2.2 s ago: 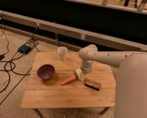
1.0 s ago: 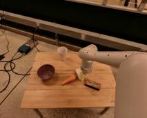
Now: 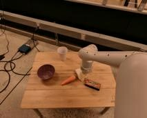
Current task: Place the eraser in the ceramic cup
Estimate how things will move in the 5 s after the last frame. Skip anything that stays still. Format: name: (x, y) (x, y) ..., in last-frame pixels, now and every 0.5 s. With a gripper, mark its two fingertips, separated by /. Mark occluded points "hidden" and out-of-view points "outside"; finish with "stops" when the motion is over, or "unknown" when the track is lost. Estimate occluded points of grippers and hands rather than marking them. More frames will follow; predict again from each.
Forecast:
black and orange eraser: (92, 84) (92, 84) (92, 84) (92, 84) (92, 84) (92, 84) (92, 84) (93, 84) (93, 79) (90, 73) (80, 63)
robot's right gripper: (81, 82)/(89, 75) (81, 82)/(89, 75) (81, 82)/(89, 75) (83, 86)/(88, 76) (86, 90)/(91, 80) (89, 89)/(94, 79) (88, 89)/(93, 79) (89, 87)/(92, 80) (91, 82)/(91, 81) (87, 72)/(88, 71) (77, 62)/(77, 61)

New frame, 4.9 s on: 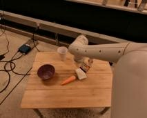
black and orange eraser: (82, 65) (74, 55) (68, 49) (64, 45) (63, 45) (62, 44) (62, 43) (61, 43) (61, 43) (60, 44) (60, 45)
robot's right gripper: (79, 64)/(79, 63) (71, 55)/(72, 54) (64, 49)/(64, 49) (61, 45)/(61, 44) (59, 44)/(59, 43) (59, 44)/(59, 44) (60, 43)/(60, 42) (59, 43)/(60, 42) (60, 44)/(60, 43) (59, 45)/(59, 44) (57, 46)/(58, 44)

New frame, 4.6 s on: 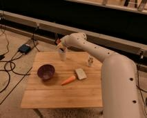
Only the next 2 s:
black and orange eraser: (60, 45) (60, 45) (61, 47) (62, 51) (63, 53)
robot's right gripper: (58, 45)/(59, 44) (57, 46)/(59, 43) (57, 49)/(62, 39) stops

